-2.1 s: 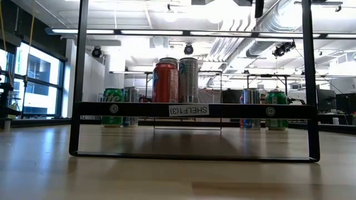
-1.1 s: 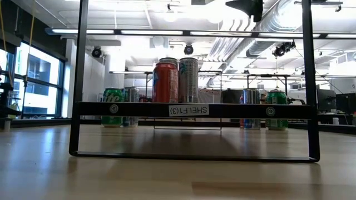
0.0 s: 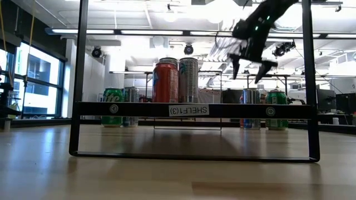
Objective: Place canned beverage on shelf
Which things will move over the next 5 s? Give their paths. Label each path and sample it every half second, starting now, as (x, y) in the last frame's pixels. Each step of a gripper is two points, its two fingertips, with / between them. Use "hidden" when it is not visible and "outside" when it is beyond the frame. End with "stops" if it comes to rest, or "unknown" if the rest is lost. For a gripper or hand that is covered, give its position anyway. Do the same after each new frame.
red soda can: (249, 111) (243, 115) (239, 119) (239, 119) (241, 119) (243, 119) (244, 119) stops
robot's right gripper: (234, 80)/(254, 84) (239, 100)/(259, 100) (236, 98)/(255, 100) (230, 101)/(251, 106) (235, 104)/(257, 107) (228, 102)/(251, 106) (226, 101)/(249, 106) (230, 103)/(253, 106) (235, 110)/(259, 112) (228, 108)/(250, 112) (227, 106)/(250, 111)

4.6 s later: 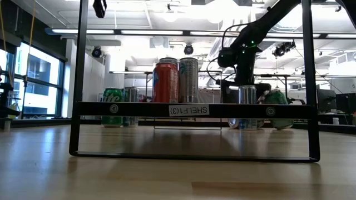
red soda can: (246, 119) (246, 119) (246, 119) (251, 119) (252, 118) (249, 80) (246, 43) (241, 10) (231, 0) (224, 0) (217, 0)
green Sprite can: (278, 110) (277, 116) (275, 119) (291, 119) (304, 119) stops
robot's right gripper: (227, 108)/(250, 112) (229, 106)/(251, 111) (234, 114)/(256, 119) (241, 125)/(265, 129) (244, 126)/(268, 130) (250, 122)/(267, 124) (239, 72)/(252, 77) (230, 6)/(233, 21) outside/(216, 2) outside/(203, 8) outside/(197, 7)

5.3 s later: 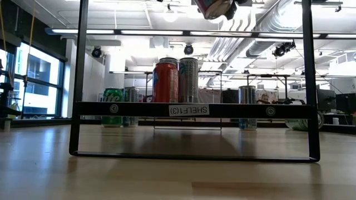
red soda can: (213, 0) (201, 6) (189, 12) (177, 18) (171, 48) (166, 67) (163, 69) (163, 70) (164, 71) stops
robot's left gripper: outside outside (190, 6)/outside (175, 16)/(178, 1) (166, 53)/(168, 44) (165, 63)/(170, 54) (163, 66)/(171, 54) (163, 69)/(172, 57) (164, 68)/(173, 56) (165, 68)/(173, 56) (164, 71)/(173, 59)
robot's right gripper: outside/(197, 10) outside/(194, 13) outside/(196, 15) (228, 9)/(235, 17) (232, 12)/(241, 20) stops

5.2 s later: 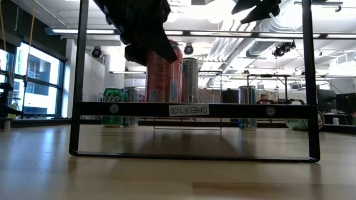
red soda can: (164, 74) (166, 73) (168, 73) (168, 73) (168, 73) (166, 73) (159, 73) (156, 73) (157, 73) (170, 71) (225, 66)
robot's left gripper: (164, 71)/(172, 60) (163, 73)/(174, 57) (173, 45)/(177, 11) (151, 38)/(151, 2) outside outside (104, 5)/outside (104, 5)/outside (104, 6)/outside (103, 6)/outside (102, 8)/outside
robot's right gripper: (231, 14)/(241, 22) (231, 14)/(241, 22) (232, 15)/(241, 23) (228, 6)/(233, 24) outside/(199, 22) (178, 19)/(196, 45) (154, 53)/(186, 63) (144, 49)/(179, 62) (141, 51)/(174, 64) (153, 51)/(176, 58) (209, 45)/(217, 49)

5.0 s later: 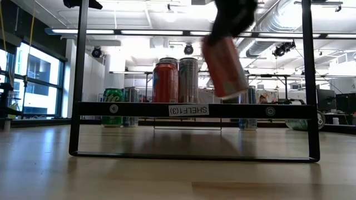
red soda can: (225, 66) (222, 58) (219, 56) (212, 75) (209, 76) stops
robot's left gripper: (102, 8)/outside (103, 10)/outside (108, 16)/outside (112, 22)/(116, 4) stops
robot's right gripper: (209, 45)/(217, 49) (226, 17)/(220, 38) (227, 33)/(214, 45) (217, 54)/(200, 62) (212, 55)/(198, 65) (211, 56)/(197, 65) (210, 56)/(196, 64) (210, 55)/(195, 65) (210, 52)/(193, 64) (207, 30)/(197, 48) outside/(191, 28)

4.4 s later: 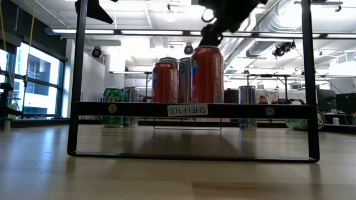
robot's left gripper: (112, 23)/(116, 4) (112, 22)/(116, 4) (114, 21)/(114, 5) (111, 24)/(117, 3) (114, 20)/outside stops
robot's right gripper: (210, 37)/(197, 53) outside/(191, 29) outside/(190, 27) (193, 8)/(201, 36) outside/(234, 30) outside/(216, 10) (216, 29)/(216, 30) (211, 42)/(211, 42) (216, 63)/(216, 63) (213, 66)/(213, 66) (207, 72)/(207, 72)

